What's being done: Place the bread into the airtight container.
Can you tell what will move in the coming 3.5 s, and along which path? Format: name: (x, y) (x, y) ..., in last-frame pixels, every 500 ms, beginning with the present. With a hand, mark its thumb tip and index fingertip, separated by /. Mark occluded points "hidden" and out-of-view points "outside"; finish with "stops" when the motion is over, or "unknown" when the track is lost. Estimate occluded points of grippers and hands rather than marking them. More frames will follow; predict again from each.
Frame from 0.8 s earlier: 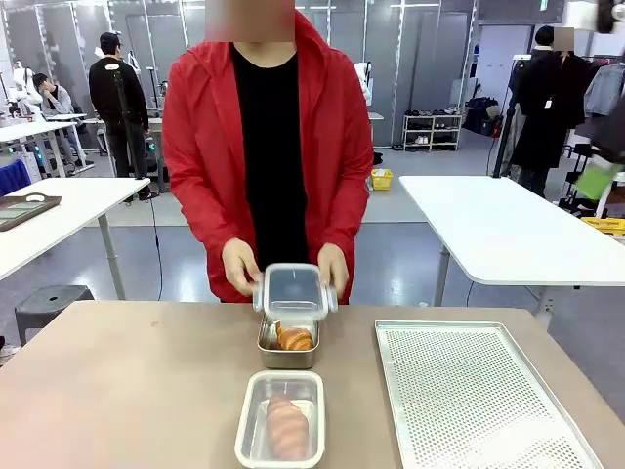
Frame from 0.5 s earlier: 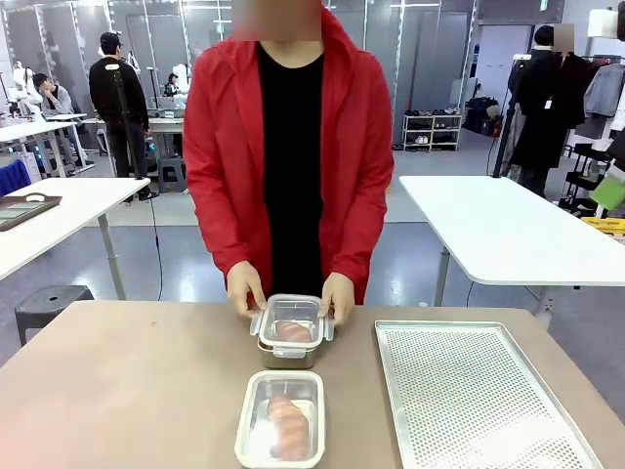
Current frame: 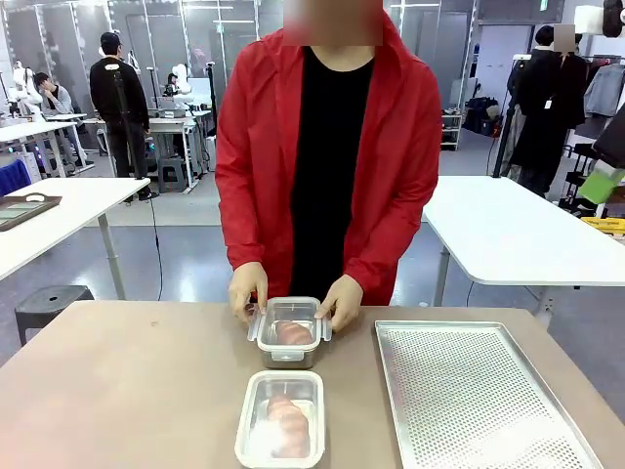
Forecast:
human hand on the left: (263, 311)/(248, 320) (266, 316)/(254, 327) (265, 320)/(254, 333) (289, 348)/(287, 360) (277, 335)/(278, 347) (229, 292)/(226, 301) (218, 298)/(209, 300) (259, 302)/(251, 309)
human hand on the right: (318, 316)/(332, 328) (312, 314)/(320, 327) (314, 315)/(321, 335) (286, 308)/(289, 320) (306, 301)/(313, 315) (392, 268)/(413, 284) outside (331, 303)/(338, 311)

